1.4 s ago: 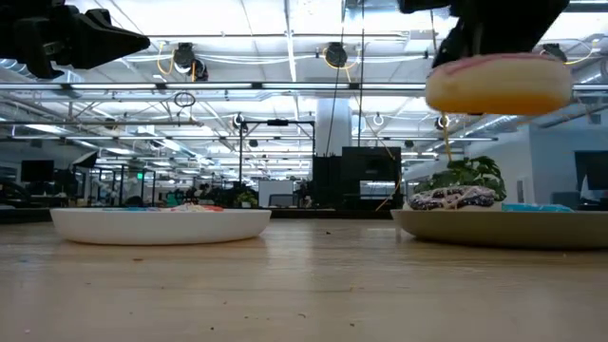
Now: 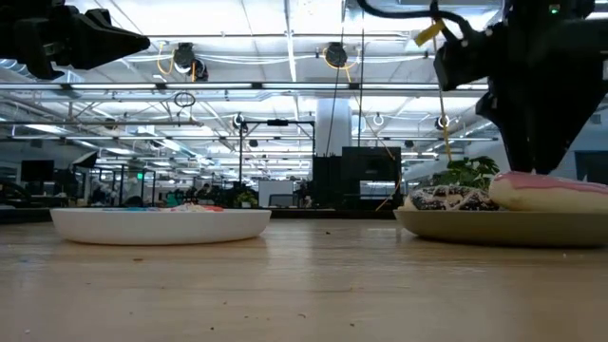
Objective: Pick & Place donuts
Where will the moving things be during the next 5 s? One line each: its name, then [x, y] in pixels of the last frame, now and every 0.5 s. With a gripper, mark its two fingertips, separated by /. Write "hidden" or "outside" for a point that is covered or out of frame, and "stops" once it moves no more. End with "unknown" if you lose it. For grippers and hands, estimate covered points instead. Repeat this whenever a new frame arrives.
robot's left gripper: [151, 42]/[149, 43] [152, 40]/[151, 41] [154, 32]/[154, 32] [153, 27]/[153, 27] [141, 12]/[141, 12] [154, 40]/[154, 40] [139, 39]/[139, 39] [137, 67]/[137, 67] [136, 71]/[136, 71] [144, 80]/[143, 80] [145, 78]/[144, 78]
robot's right gripper: [529, 158]/[514, 159] [454, 38]/[449, 51] [470, 38]/[470, 39] [490, 36]/[490, 36] [506, 36]/[506, 36] [491, 33]/[491, 33] [488, 45]/[488, 45] [482, 73]/[482, 73] [479, 83]/[479, 83] stops

